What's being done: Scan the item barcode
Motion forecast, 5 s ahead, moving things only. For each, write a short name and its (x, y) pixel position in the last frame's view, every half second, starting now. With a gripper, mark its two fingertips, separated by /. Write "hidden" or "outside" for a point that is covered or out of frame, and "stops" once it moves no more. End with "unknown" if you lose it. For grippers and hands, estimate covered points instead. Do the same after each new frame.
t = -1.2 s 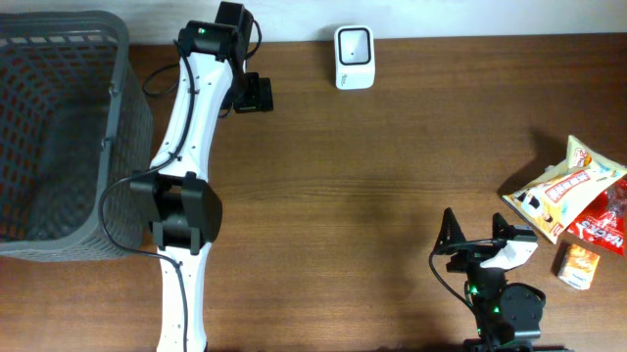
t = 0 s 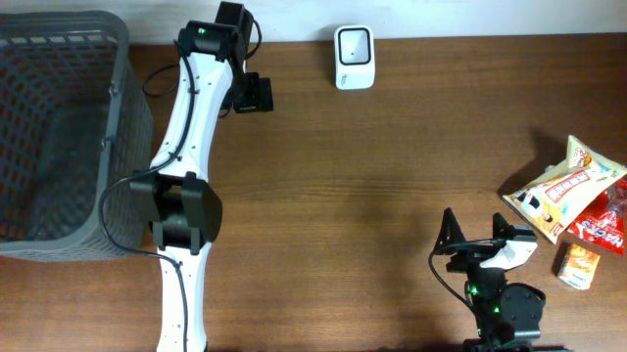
robot's left gripper: (216, 115)/(262, 110) (214, 122)/(261, 118) (230, 85)/(279, 92) (233, 115)/(279, 139) (212, 170)/(258, 203) (181, 216)/(233, 244) (177, 219)/(230, 241) (170, 213)/(224, 226) (147, 225)/(201, 220) stops

